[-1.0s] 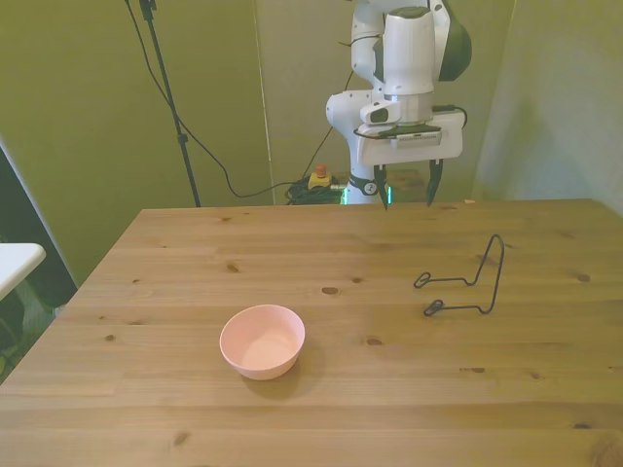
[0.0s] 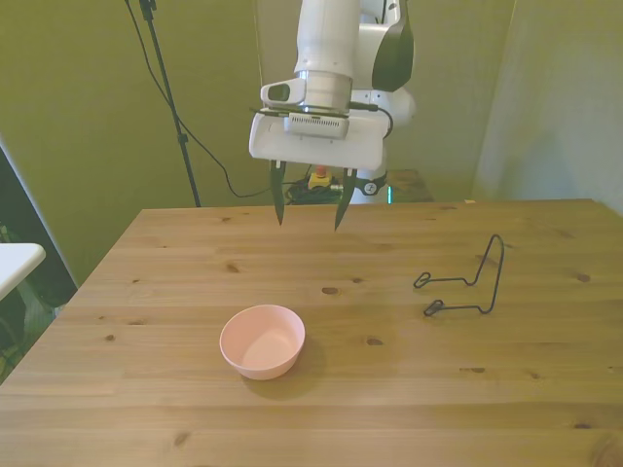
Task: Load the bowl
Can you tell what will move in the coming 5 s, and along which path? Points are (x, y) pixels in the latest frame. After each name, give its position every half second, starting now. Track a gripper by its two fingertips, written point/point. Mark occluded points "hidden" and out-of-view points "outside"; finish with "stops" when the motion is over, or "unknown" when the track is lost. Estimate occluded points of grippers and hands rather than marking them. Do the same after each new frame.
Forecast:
pink bowl: (262, 341) (262, 341) (262, 341) (262, 341) (261, 340) (274, 318) (357, 253) (411, 254) (451, 242) (454, 240) (457, 250)
gripper: (284, 220)/(333, 225) (274, 295)/(324, 303) (273, 329)/(323, 339) (278, 334)/(317, 342) (287, 339)/(307, 343) (299, 335)/(300, 335) (380, 241)/(380, 241) (430, 249)/(430, 249) (480, 216)/(480, 216) (472, 212)/(472, 212) (473, 222)/(473, 222)

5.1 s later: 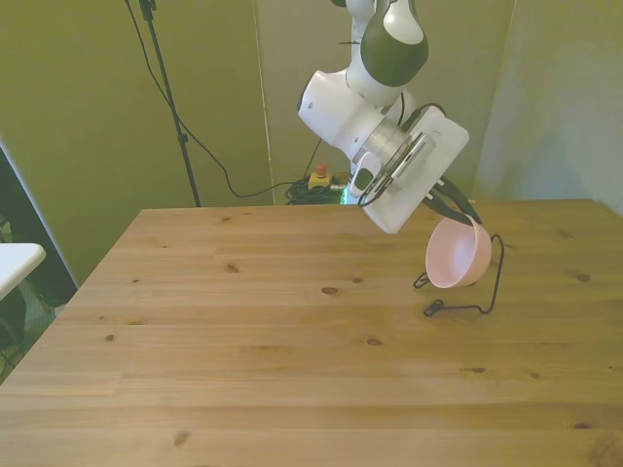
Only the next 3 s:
pink bowl: (458, 252) (463, 261) (468, 272) stops
gripper: (474, 223)/(474, 223) (477, 229)/(477, 229) (481, 241)/(481, 241) (484, 245)/(484, 245) (478, 246)/(481, 241) (453, 226)/(469, 207) (406, 209)/(449, 189)

